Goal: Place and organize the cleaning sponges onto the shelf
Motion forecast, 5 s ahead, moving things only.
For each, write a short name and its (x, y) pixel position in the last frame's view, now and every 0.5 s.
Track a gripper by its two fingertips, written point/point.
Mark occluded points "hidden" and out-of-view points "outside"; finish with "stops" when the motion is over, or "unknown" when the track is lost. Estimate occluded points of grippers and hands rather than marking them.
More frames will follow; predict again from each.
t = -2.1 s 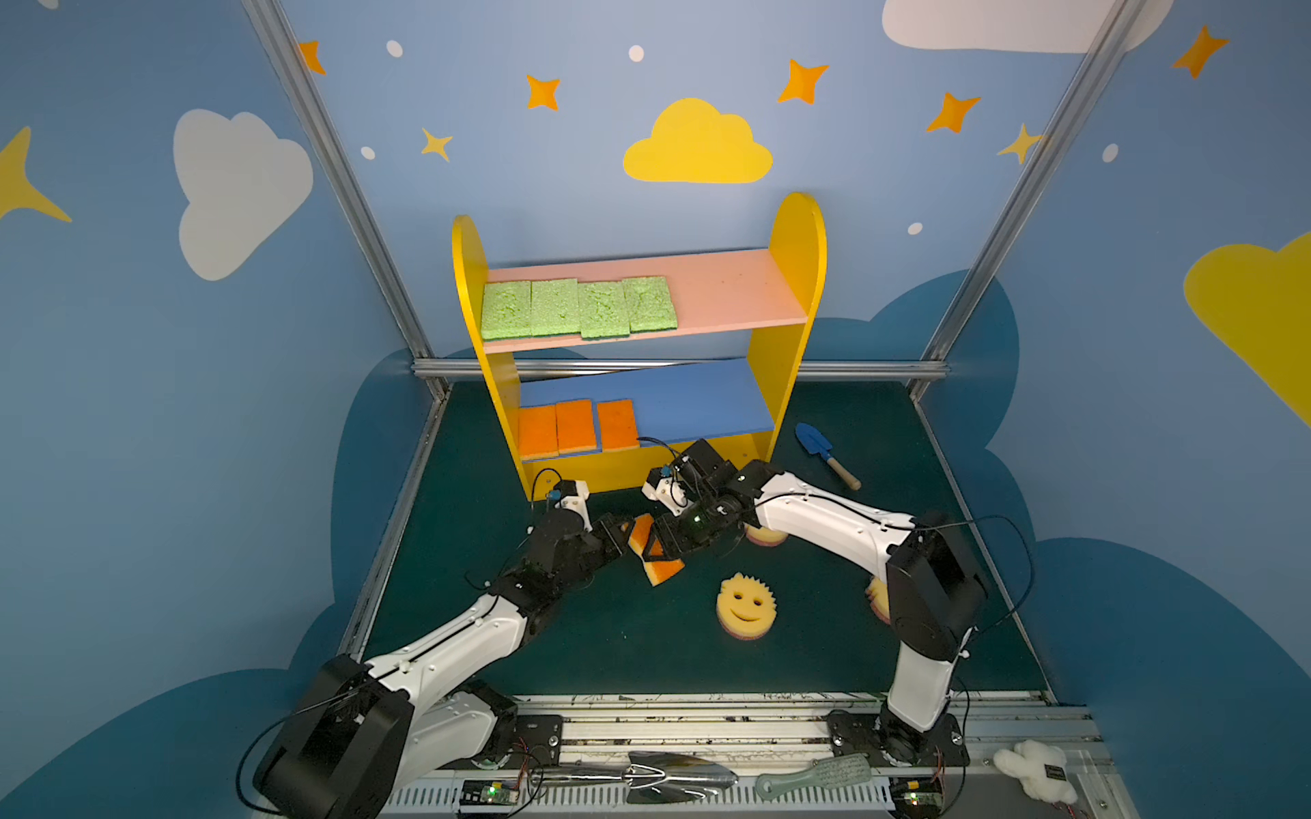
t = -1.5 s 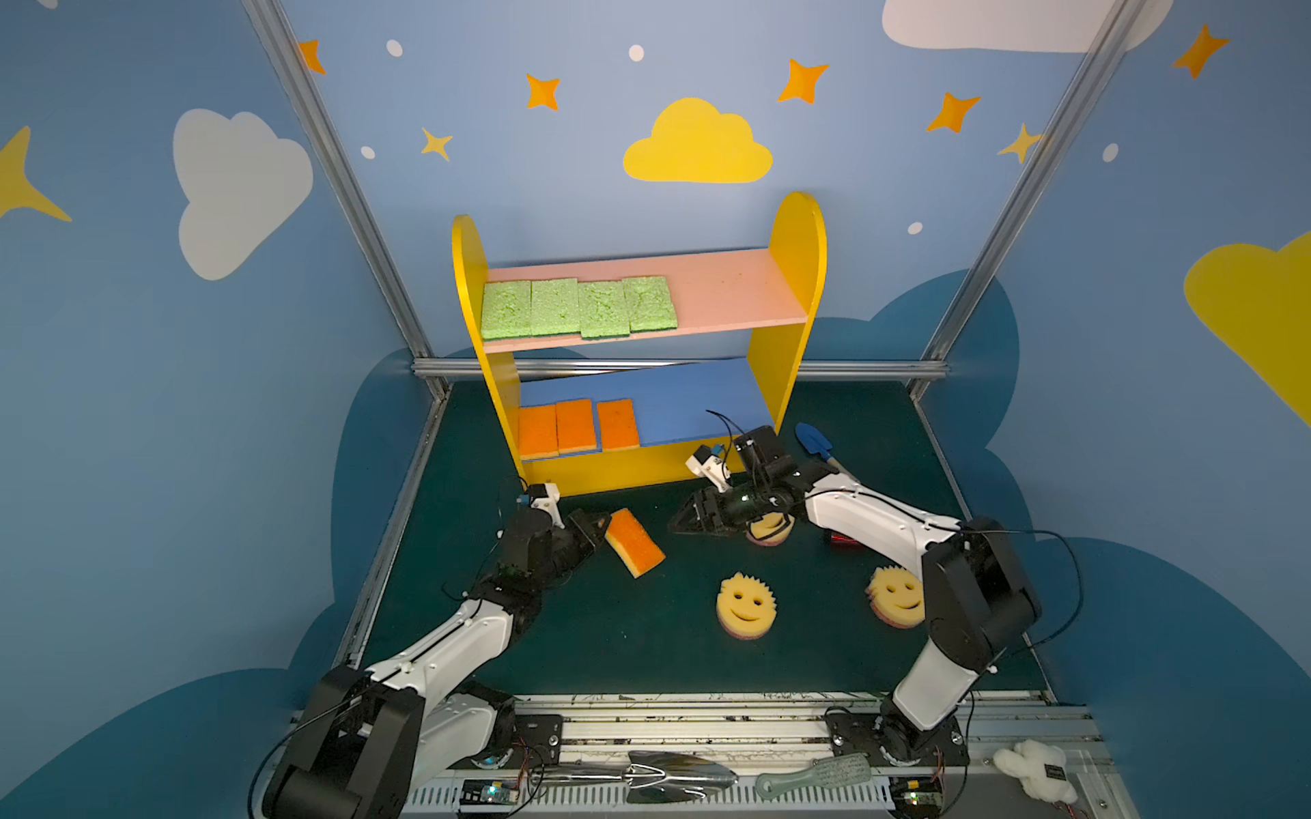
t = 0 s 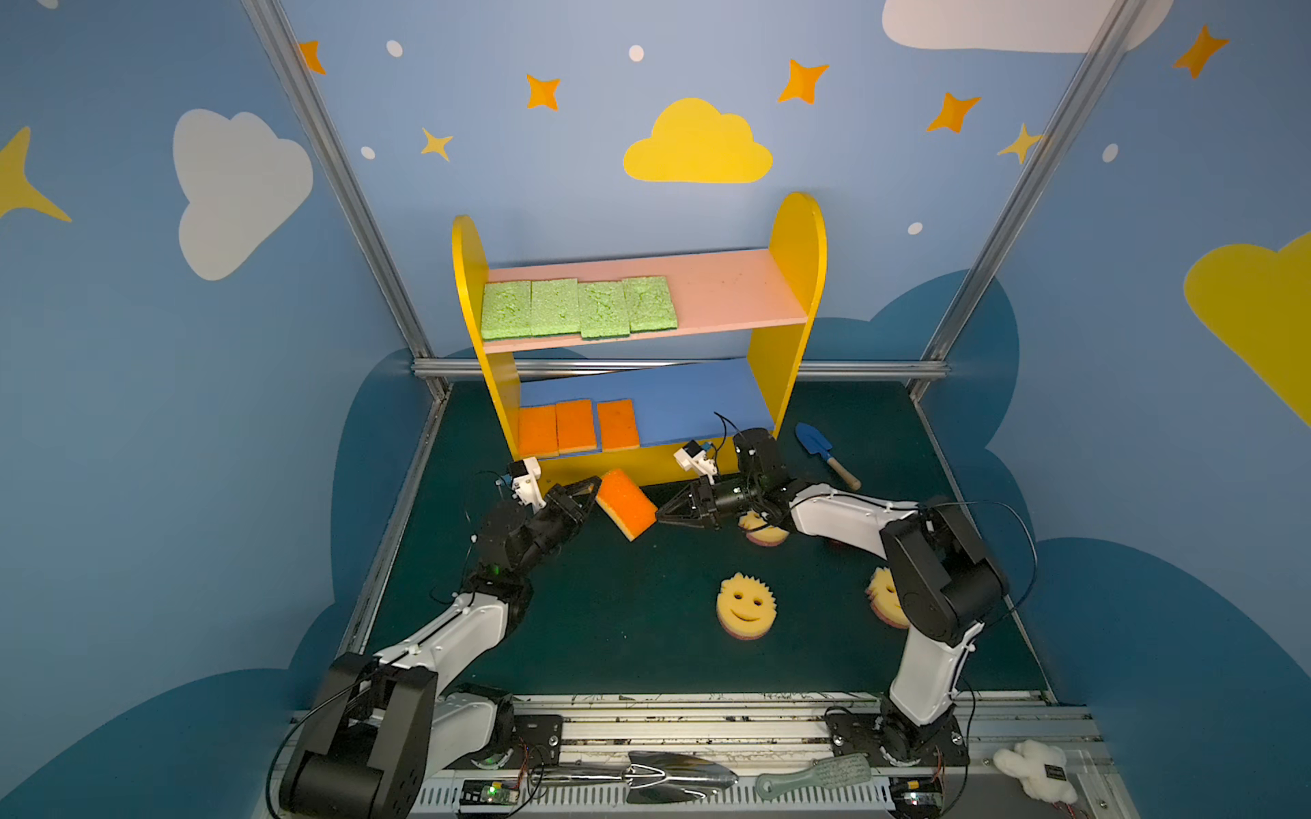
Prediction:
orange rectangular sponge: (627, 504) (634, 496) (655, 476) (667, 441) (673, 429) (669, 416) (659, 416) stops
robot's left gripper: (598, 480)/(598, 480) (592, 495)/(605, 472) (575, 506)/(596, 484) (570, 536)/(595, 513) (565, 545)/(592, 523) (564, 552)/(592, 530) (563, 551)/(592, 529) (563, 551)/(592, 529) (564, 551)/(593, 531) (618, 556)/(645, 551) (690, 580)/(712, 583)
robot's right gripper: (656, 516)/(658, 519) (660, 515)/(660, 515) (688, 490)/(688, 490) (697, 456)/(697, 457) (696, 448)/(697, 448) (689, 433)/(690, 433) (672, 434)/(673, 434) (664, 435)/(664, 435) (662, 428)/(676, 444) (695, 436)/(711, 450) (769, 488)/(784, 503)

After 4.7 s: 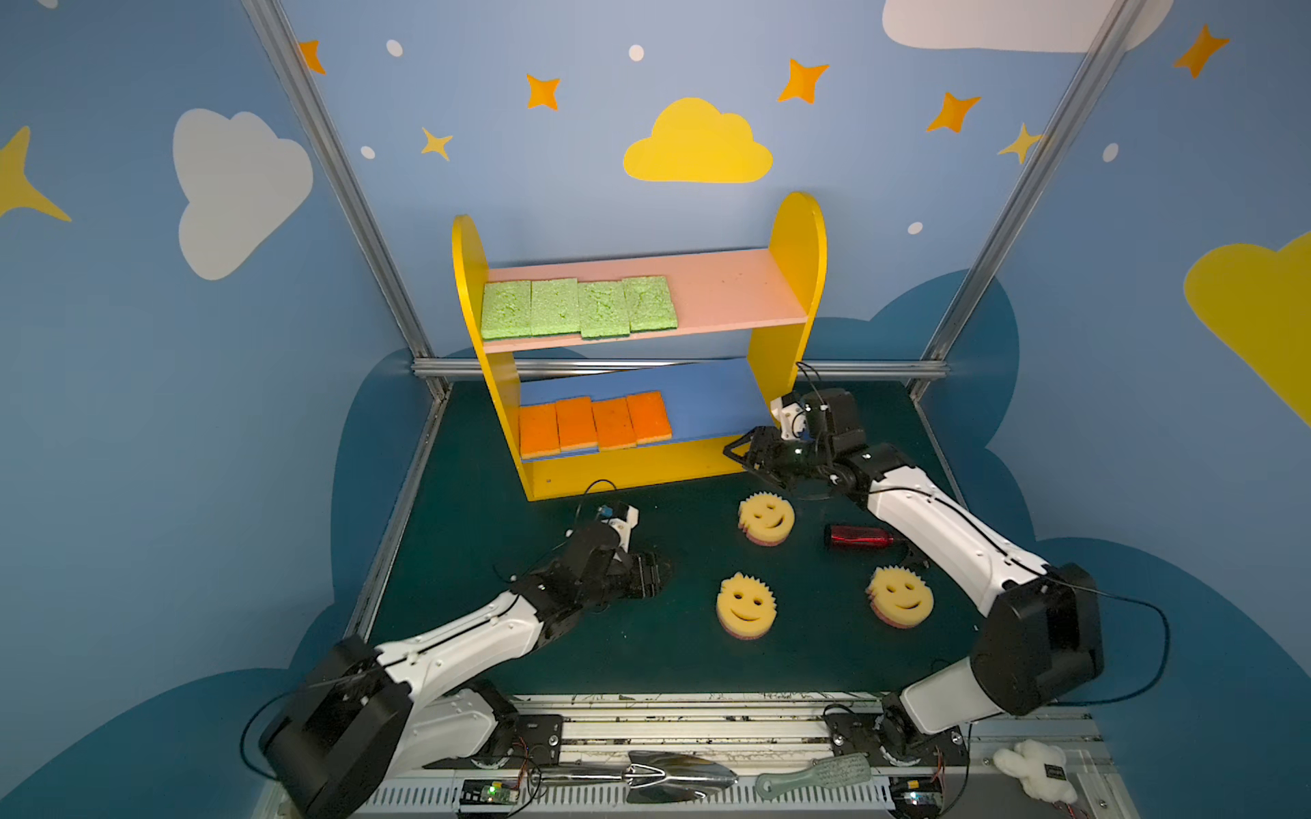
yellow smiley sponge: (746, 606) (746, 606) (747, 606) (731, 585) (711, 567) (690, 561) (678, 556) (661, 532) (615, 504) (577, 485) (566, 484)
robot's left gripper: (647, 566)/(673, 565) (698, 589)/(718, 591) (720, 590)/(731, 592) (727, 588)/(727, 588) (688, 553)/(688, 553) (667, 552)/(667, 552) (644, 555)/(665, 550) (588, 571)/(626, 558) (566, 593)/(603, 578) stops
robot's right gripper: (725, 450)/(742, 464) (788, 500)/(801, 516) (796, 501)/(808, 518) (795, 502)/(807, 518) (742, 531)/(759, 544) (703, 551)/(717, 559) (698, 552)/(699, 553) (686, 533)/(686, 534) (636, 502)/(637, 503) (593, 485)/(594, 486) (582, 488)/(583, 489)

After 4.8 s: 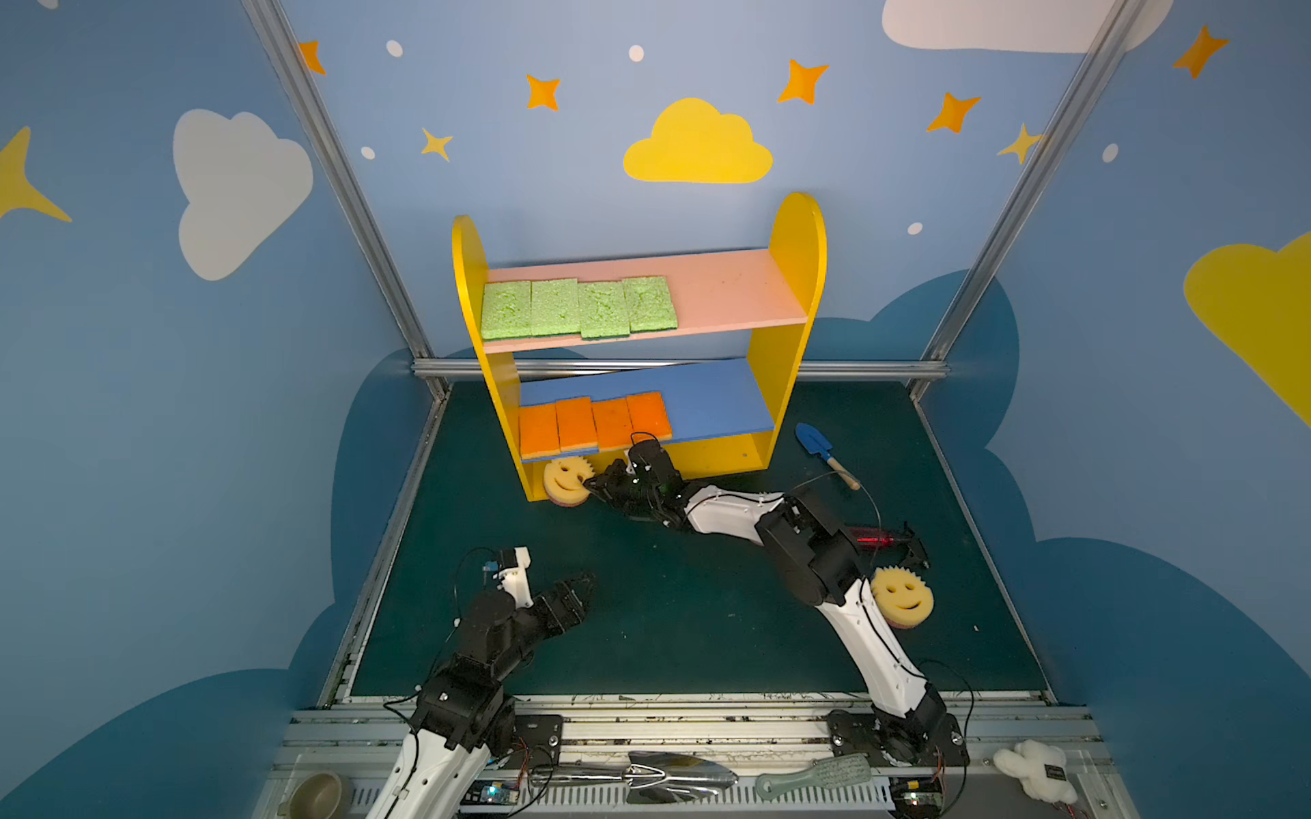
robot's left gripper: (559, 591)/(593, 578) (558, 592)/(592, 578) (555, 597)/(582, 578) (554, 576)/(554, 576) (558, 551)/(559, 550) (565, 531)/(565, 531) (565, 513)/(565, 513) (565, 502)/(565, 502) (566, 486)/(566, 486) (565, 489)/(567, 487) (575, 506)/(592, 488)
robot's right gripper: (584, 483)/(585, 484) (577, 480)/(585, 492) (585, 495)/(597, 508) (614, 504)/(625, 516) (650, 502)/(659, 513) (655, 493)/(662, 503) (659, 494)/(665, 504) (660, 497)/(667, 508) (661, 498)/(667, 508) (660, 498)/(666, 509) (658, 487)/(665, 497)

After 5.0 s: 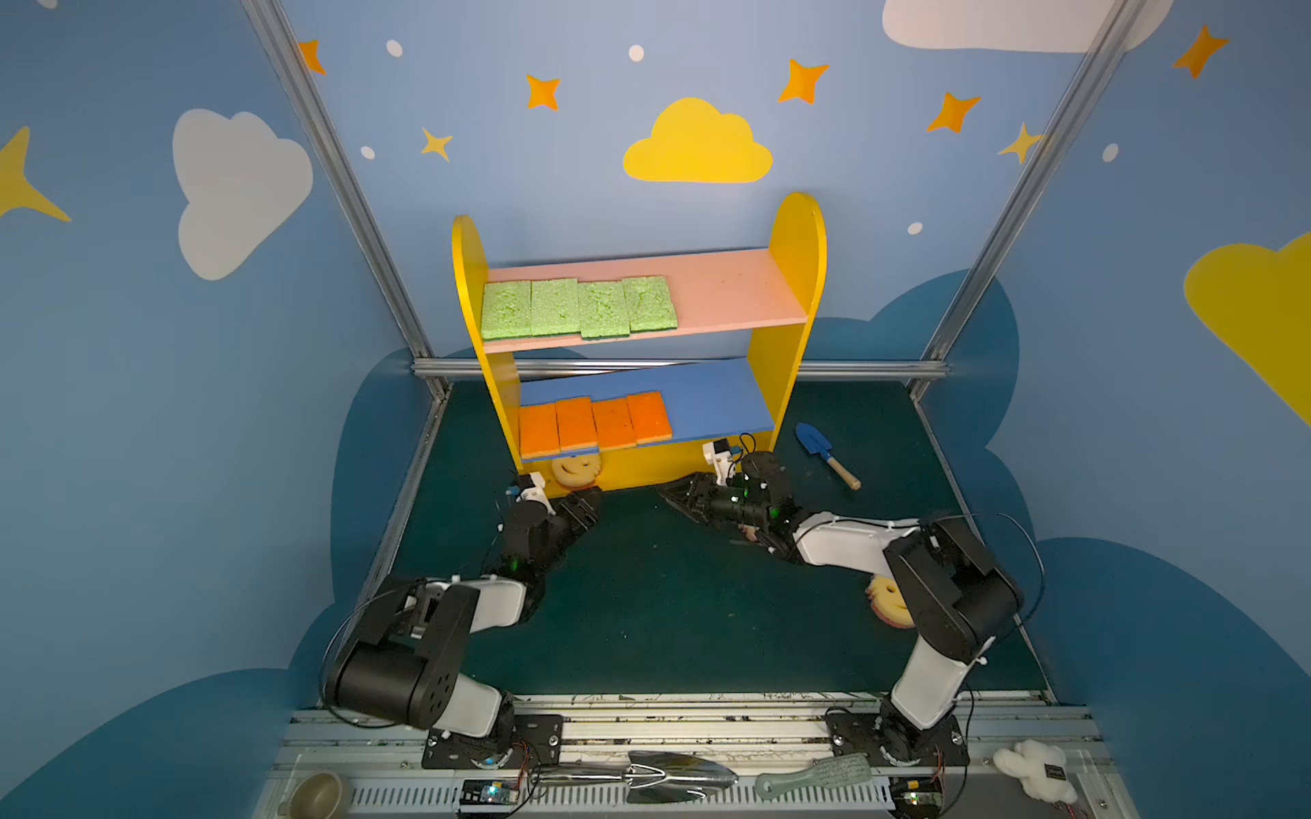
yellow smiley sponge: (766, 520) (766, 520) (766, 520) (766, 520) (764, 517) (750, 514) (717, 499) (679, 480) (647, 463) (637, 457) (629, 457)
robot's left gripper: (579, 506)/(597, 490) (605, 547)/(637, 529) (578, 553)/(613, 533) (559, 565)/(594, 540) (558, 569)/(592, 544) (555, 565)/(589, 540) (537, 584)/(567, 555) stops
robot's right gripper: (659, 489)/(667, 498) (725, 529)/(739, 546) (784, 540)/(792, 559) (783, 539)/(790, 557) (780, 529)/(784, 540) (770, 531)/(771, 532) (724, 517)/(725, 517) (684, 496)/(684, 497) (664, 479)/(664, 479) (651, 469)/(652, 470) (645, 462)/(648, 469)

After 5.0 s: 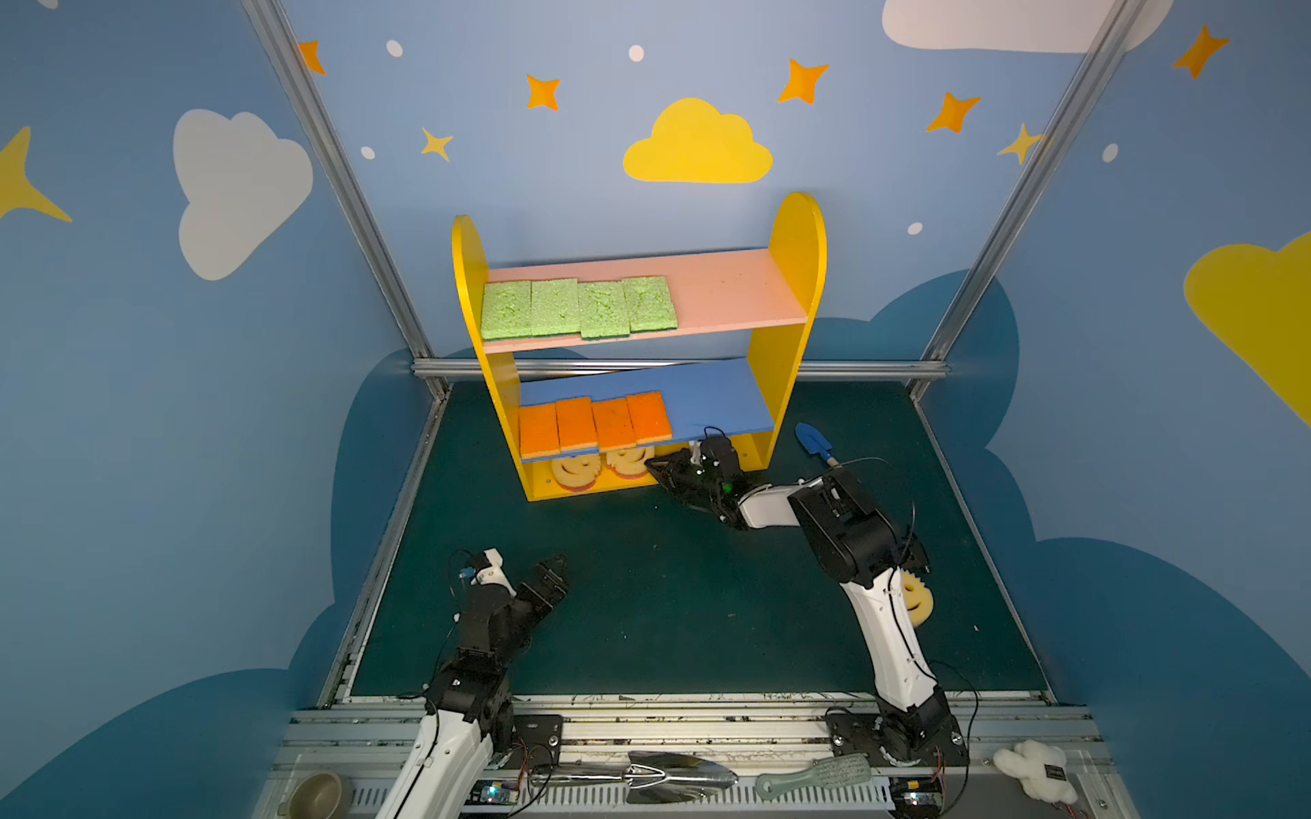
yellow smiley sponge: (899, 598) (899, 598) (899, 598) (899, 598) (899, 598) (898, 598) (897, 598) (895, 598) (875, 596) (851, 592) (791, 579)
robot's left gripper: (537, 586)/(565, 559) (538, 584)/(566, 557) (550, 575)/(579, 557) (578, 586)/(617, 571) (616, 563)/(656, 553) (654, 549)/(696, 543) (667, 552)/(707, 546) (655, 558)/(694, 551) (645, 560)/(684, 552) (641, 557)/(680, 548) (621, 561)/(661, 551)
robot's right gripper: (645, 462)/(648, 469) (643, 464)/(649, 478) (665, 478)/(673, 492) (749, 491)/(758, 506) (824, 517)/(833, 536) (862, 551)/(872, 571) (882, 568)/(888, 592) (878, 566)/(884, 589) (862, 564)/(871, 586) (830, 568)/(840, 588) (760, 557)/(775, 574)

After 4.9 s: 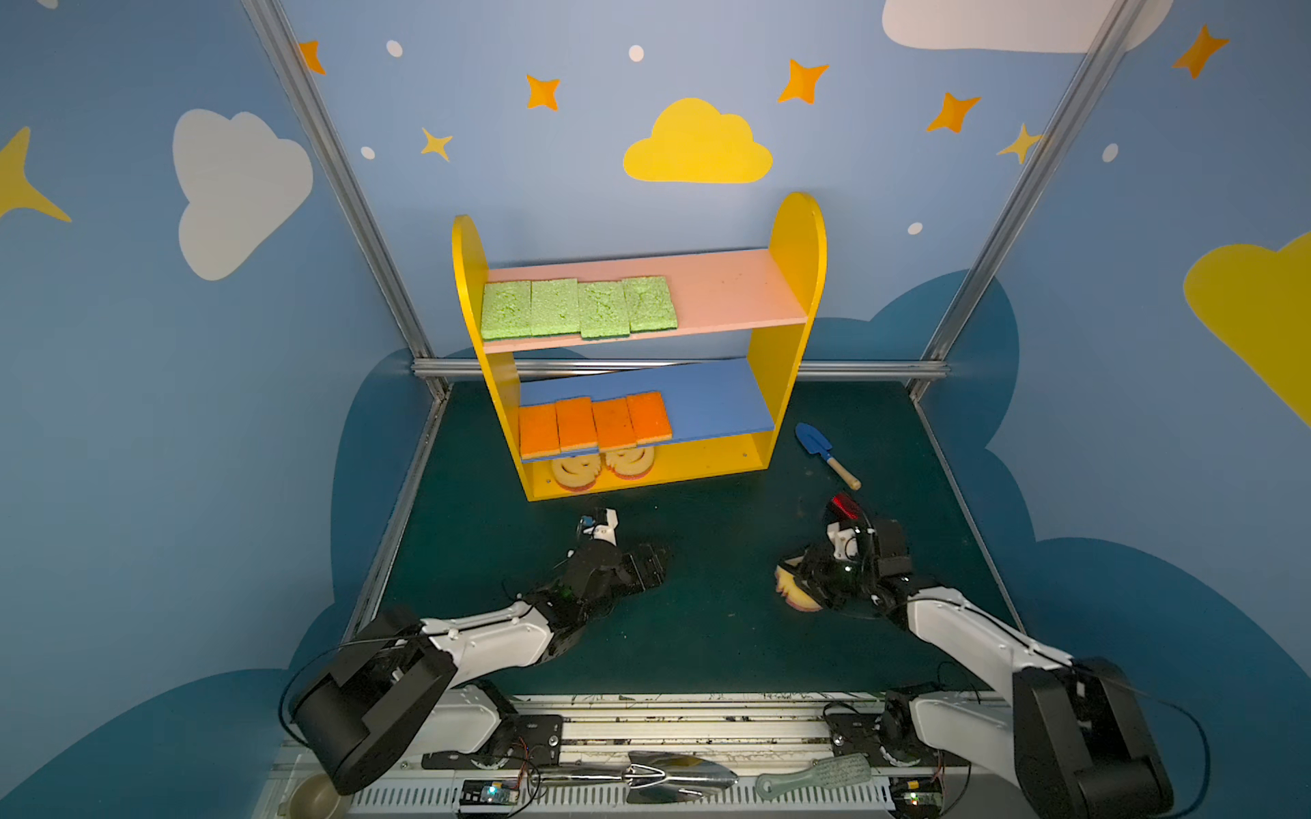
yellow smiley sponge: (805, 584) (704, 555) (695, 551) (686, 547) (675, 545) (657, 546) (649, 549) stops
robot's left gripper: (627, 558)/(667, 548) (591, 570)/(631, 557) (576, 587)/(617, 572) (588, 574)/(629, 561) (596, 576)/(636, 563) (610, 564)/(648, 552) (621, 562)/(646, 553) stops
robot's right gripper: (781, 562)/(795, 580) (675, 544)/(691, 555) (656, 525)/(671, 534) (659, 531)/(678, 539) (650, 539)/(669, 548) (634, 533)/(649, 545) (630, 538)/(643, 551) (631, 537)/(644, 549) (670, 531)/(679, 543) (673, 550)/(683, 564) (672, 556)/(679, 566)

